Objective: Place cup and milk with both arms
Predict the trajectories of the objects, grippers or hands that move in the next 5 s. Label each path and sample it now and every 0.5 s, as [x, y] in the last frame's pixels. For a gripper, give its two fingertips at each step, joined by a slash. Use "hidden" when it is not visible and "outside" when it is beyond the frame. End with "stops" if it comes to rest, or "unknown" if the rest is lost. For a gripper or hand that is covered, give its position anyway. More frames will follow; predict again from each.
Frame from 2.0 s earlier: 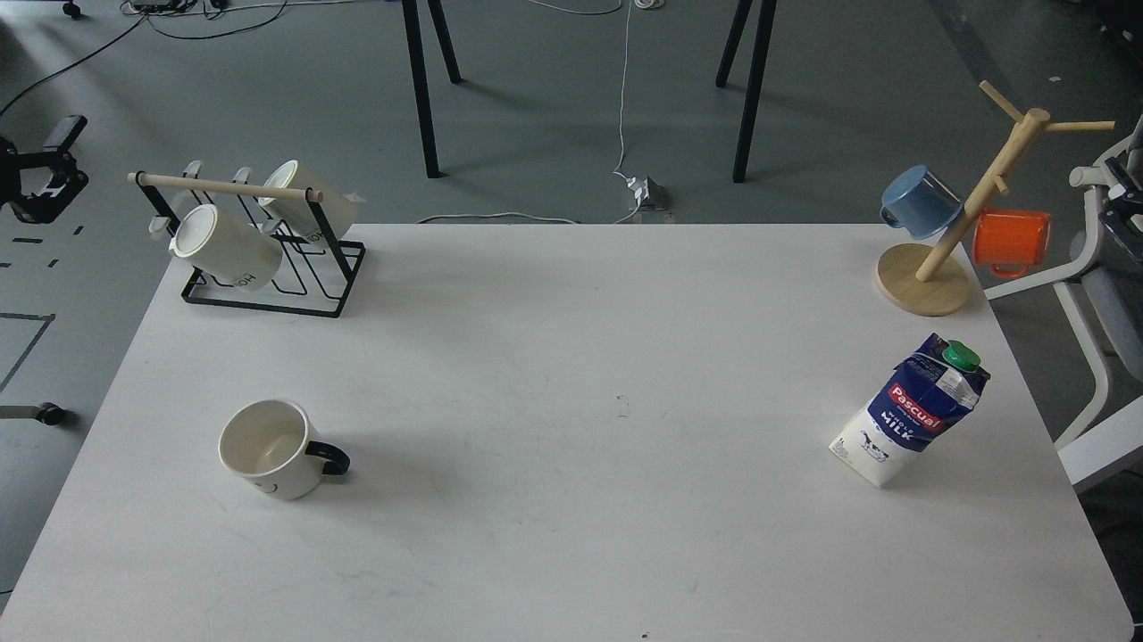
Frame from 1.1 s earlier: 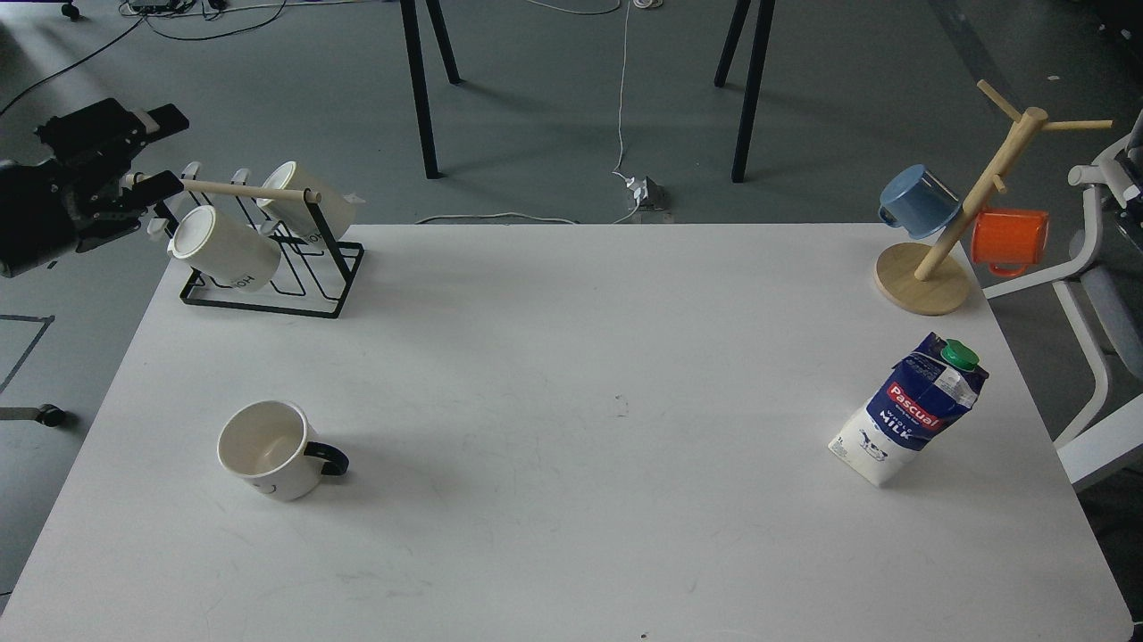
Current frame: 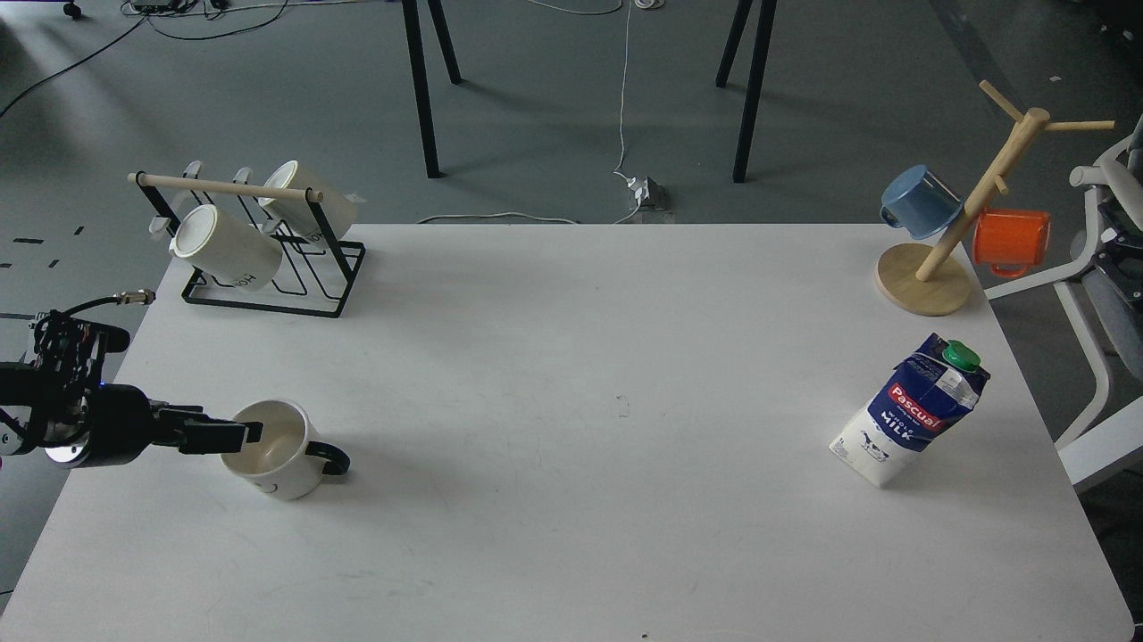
white mug with black handle: [277, 449] [277, 449] [290, 401] [510, 381] [533, 429] [540, 438] stops
robot's left gripper: [209, 475]/[155, 438] [206, 465]/[201, 461] [226, 430]/[226, 430] [461, 378]/[461, 378] [478, 434]/[476, 431] [490, 446]/[476, 426] [502, 376]/[460, 356] [486, 349]/[445, 343] [483, 358]/[442, 352] [478, 368]/[437, 363] [463, 374]/[421, 370]
robot's right gripper: outside/[1105, 214] outside/[1108, 229] outside/[1114, 246] outside outside outside outside [1020, 466]/[964, 523] [918, 463]/[863, 516] [934, 426]/[872, 472] [955, 404]/[888, 448]

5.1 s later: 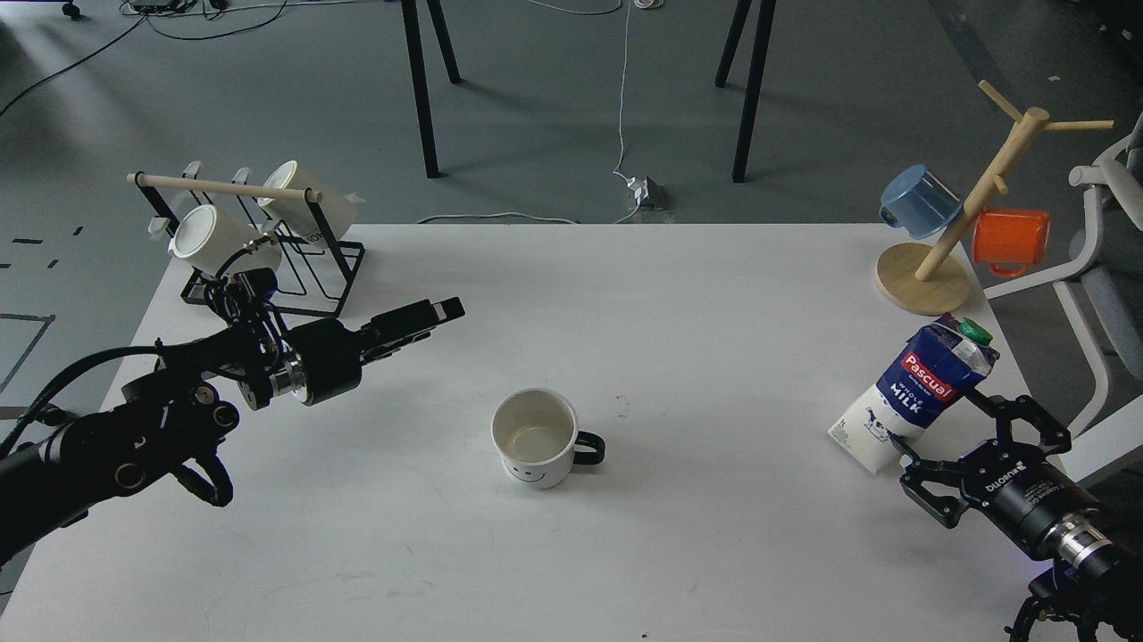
blue and white milk carton: [914, 392] [909, 396] [901, 398] [893, 388] [904, 378] [900, 394] [900, 391] [904, 380] [904, 383] [901, 377] [895, 378]
robot's left gripper: [461, 374]/[419, 371] [452, 380]/[409, 378] [444, 381]/[400, 379] [439, 384]/[394, 383] [432, 384]/[388, 383] [423, 385]/[378, 385] [412, 394]/[365, 395] [404, 399]/[357, 400] [398, 400]/[350, 403] [391, 405]/[342, 408] [388, 406]/[340, 409]
robot's right gripper: [960, 400]/[892, 443] [957, 404]/[891, 448] [920, 418]/[859, 458] [908, 419]/[855, 453] [983, 396]/[920, 427] [990, 409]/[925, 442] [899, 468]/[834, 499] [914, 459]/[843, 481] [944, 416]/[869, 433] [932, 384]/[857, 402] [910, 384]/[845, 401]

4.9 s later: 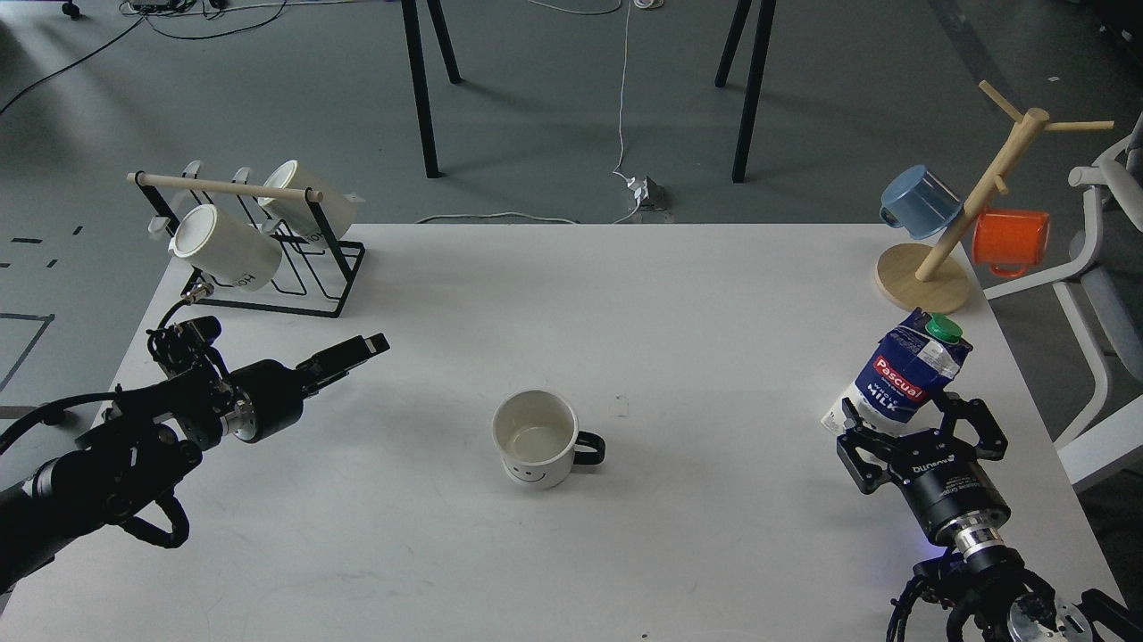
blue and white milk carton: [898, 380] [879, 369] [877, 369] [817, 350] [729, 355] [688, 383] [675, 396] [668, 405] stops
robot's left gripper: [388, 406]/[340, 409] [382, 406]/[333, 411] [382, 407]/[333, 411] [381, 407]/[332, 411] [371, 412]/[322, 417] [375, 413]/[325, 418] [371, 414]/[322, 418] [369, 415]/[319, 420] [367, 415]/[317, 420] [368, 420]/[318, 424] [360, 342]/[314, 356]
robot's right gripper: [917, 387]/[845, 405] [889, 386]/[841, 400] [882, 389]/[844, 400] [838, 358]/[802, 372] [731, 369]/[698, 390] [687, 397]/[656, 422] [673, 409]/[642, 435] [686, 413]/[640, 452] [698, 427]/[638, 477] [797, 444]/[737, 496] [1027, 277]/[943, 323]

